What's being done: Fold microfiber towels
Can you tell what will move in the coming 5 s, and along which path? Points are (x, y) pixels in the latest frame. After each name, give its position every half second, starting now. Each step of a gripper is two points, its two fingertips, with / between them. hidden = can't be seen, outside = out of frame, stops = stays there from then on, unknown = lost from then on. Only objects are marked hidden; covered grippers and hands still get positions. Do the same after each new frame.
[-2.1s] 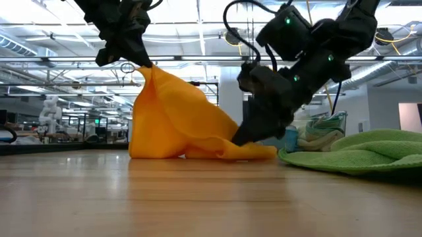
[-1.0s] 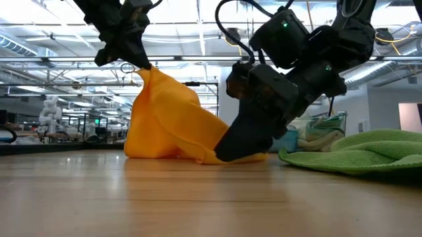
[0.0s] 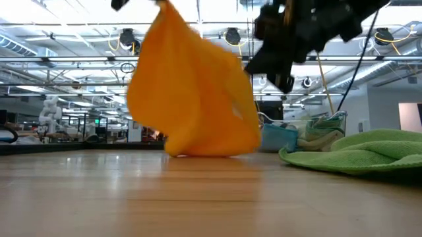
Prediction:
orange microfiber towel: (193, 94) (204, 52) (204, 18) (193, 32) (170, 58) (146, 84) (149, 89) stops
robot's left gripper: (164, 5)/(164, 5) outside outside outside outside outside stops
robot's right gripper: (243, 76)/(243, 76) outside outside outside outside/(248, 2) (237, 7)/(243, 29) (166, 47)/(180, 67) (130, 54)/(148, 74) (103, 80)/(121, 109) (128, 74)/(147, 93) (136, 43)/(159, 63)

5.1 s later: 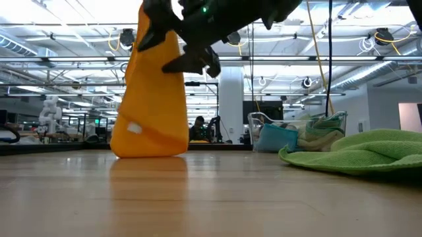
orange microfiber towel: (152, 89) (158, 86) (170, 79) (182, 73) (180, 76) (179, 76) (193, 74) (194, 75) (179, 76) (189, 87) (210, 97)
robot's left gripper: outside outside outside outside outside outside outside outside outside outside (169, 12)/(169, 11)
robot's right gripper: (139, 49)/(163, 68) (150, 90)/(172, 101) (157, 92)/(159, 93) (180, 41)/(181, 44) (190, 53)/(190, 53) (189, 47)/(190, 48) (201, 39)/(201, 39) (202, 31)/(202, 34) (207, 36)/(207, 36) (233, 37)/(233, 37) (224, 37)/(224, 37)

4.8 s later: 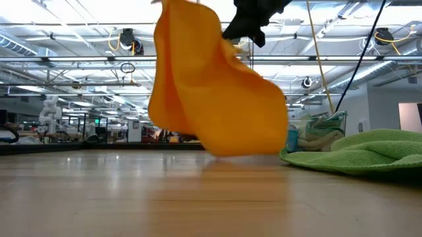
orange microfiber towel: (211, 92) (209, 107) (207, 121) (206, 134) (208, 143) (199, 155) (199, 155) (199, 155) (199, 154) (194, 154) (186, 152)
robot's left gripper: outside (166, 21)/(166, 21) (135, 71)/(134, 70) (124, 94)/(122, 91) (120, 107)/(118, 101) (128, 131)/(130, 130) (139, 137)/(140, 137) (141, 151)/(144, 150) (152, 151)/(154, 150) (134, 140)/(134, 140) (117, 126)/(117, 126)
robot's right gripper: (224, 37)/(224, 37) (231, 41)/(231, 41) (263, 79)/(263, 79) (270, 100)/(270, 100) (278, 101)/(278, 101) (284, 95)/(284, 104) (284, 93)/(283, 105) (283, 92)/(282, 104) (282, 92)/(282, 104) (281, 91)/(280, 103) (279, 90)/(278, 102)

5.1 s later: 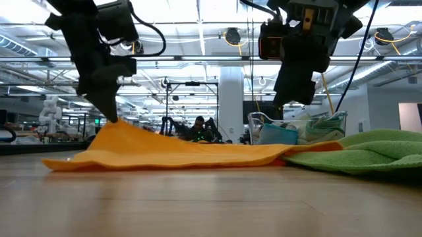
robot's left gripper: (115, 123)/(115, 123) (115, 112)/(117, 112) (115, 113)/(119, 113) (123, 111)/(129, 109) (122, 126)/(130, 125) (121, 131)/(128, 131) (118, 133)/(125, 133) (115, 135)/(121, 135) stops
robot's right gripper: (276, 91)/(276, 102) (267, 88)/(267, 99) (246, 93)/(251, 102) (235, 81)/(242, 89) (235, 113)/(247, 121) (235, 138)/(247, 143) (240, 147)/(244, 148) (246, 138)/(249, 139) (242, 144)/(253, 147) (242, 147)/(250, 149) (247, 155)/(248, 155)

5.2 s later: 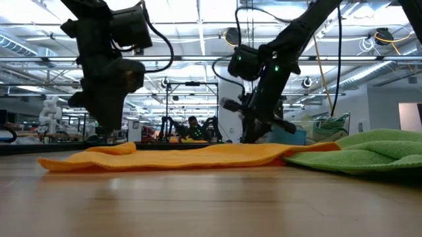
orange microfiber towel: (186, 157) (202, 149) (218, 142) (221, 141) (221, 142) (221, 142) (221, 142) (221, 142) (221, 142) (217, 142) (201, 137)
robot's left gripper: (109, 135)/(116, 132) (110, 101)/(116, 97) (139, 104)/(142, 102) (154, 137)/(157, 139) (137, 146)/(140, 150) (132, 146)/(136, 147) (136, 133)/(142, 131) (133, 134)/(147, 130) (133, 148)/(149, 146) (138, 145)/(143, 145) (134, 104)/(134, 104)
robot's right gripper: (245, 149)/(245, 149) (245, 121)/(245, 121) (257, 97)/(257, 97) (255, 93)/(255, 93) (260, 95)/(260, 95) (262, 96)/(262, 96) (261, 95)/(261, 95) (261, 95)/(261, 95) (261, 95)/(261, 95) (261, 95)/(261, 95) (255, 91)/(255, 91)

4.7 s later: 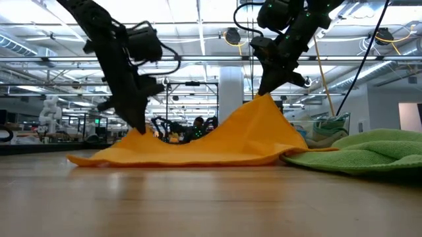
orange microfiber towel: (214, 142) (192, 134) (169, 125) (162, 131) (160, 132) (159, 141) (162, 145) (163, 147) (163, 153) stops
robot's left gripper: (142, 136)/(143, 136) (121, 82)/(121, 82) (96, 67)/(96, 66) (105, 87)/(105, 87) (108, 79)/(108, 79) (94, 98)/(93, 97) (79, 121)/(79, 121) (73, 130)/(72, 127) (39, 102)/(36, 79) (97, 125)/(99, 117) (73, 153)/(71, 149)
robot's right gripper: (261, 95)/(261, 95) (247, 83)/(247, 83) (260, 85)/(260, 85) (260, 99)/(260, 99) (256, 98)/(256, 98) (267, 113)/(267, 113) (276, 124)/(276, 124) (279, 124)/(279, 127) (298, 109)/(298, 127) (255, 79)/(259, 97) (238, 67)/(243, 85)

